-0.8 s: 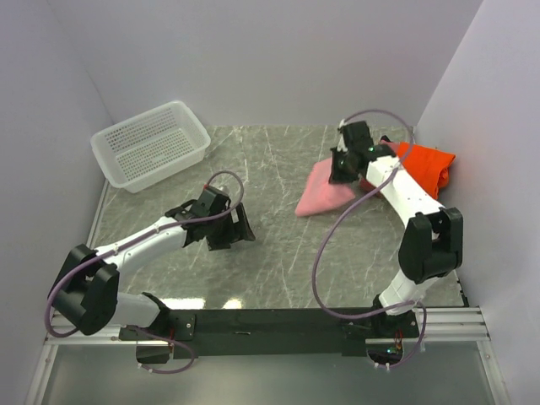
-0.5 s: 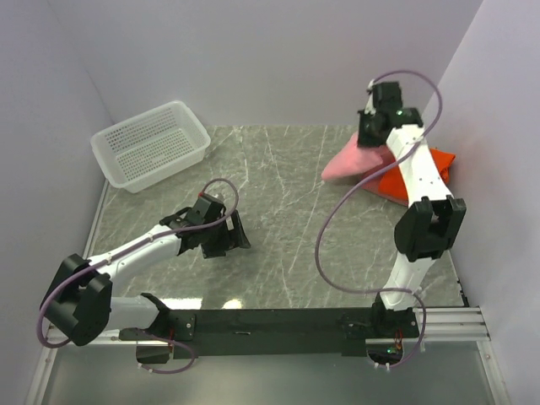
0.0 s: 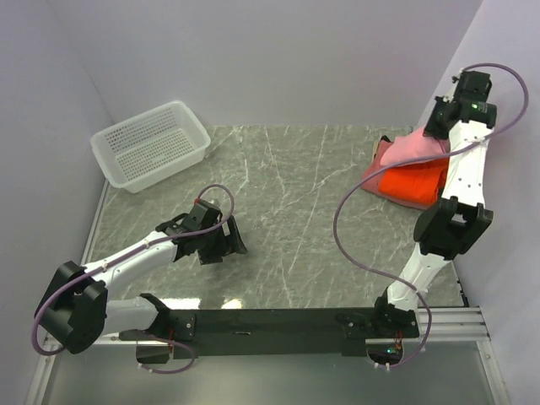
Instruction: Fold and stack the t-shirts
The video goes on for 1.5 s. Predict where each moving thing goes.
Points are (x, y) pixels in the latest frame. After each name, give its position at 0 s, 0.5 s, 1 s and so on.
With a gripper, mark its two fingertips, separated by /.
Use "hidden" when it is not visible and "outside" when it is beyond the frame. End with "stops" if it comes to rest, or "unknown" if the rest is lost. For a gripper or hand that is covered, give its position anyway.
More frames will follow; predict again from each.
folded pink t-shirt: (414, 149) (411, 165) (414, 166) (418, 166)
robot's left gripper: (222, 259)/(246, 251) (223, 260)/(246, 252) (225, 253)/(249, 245) (222, 243)/(246, 235)
robot's right gripper: (426, 134)/(426, 134) (424, 168)/(424, 168) (426, 158)/(449, 168) (413, 146)/(443, 156)

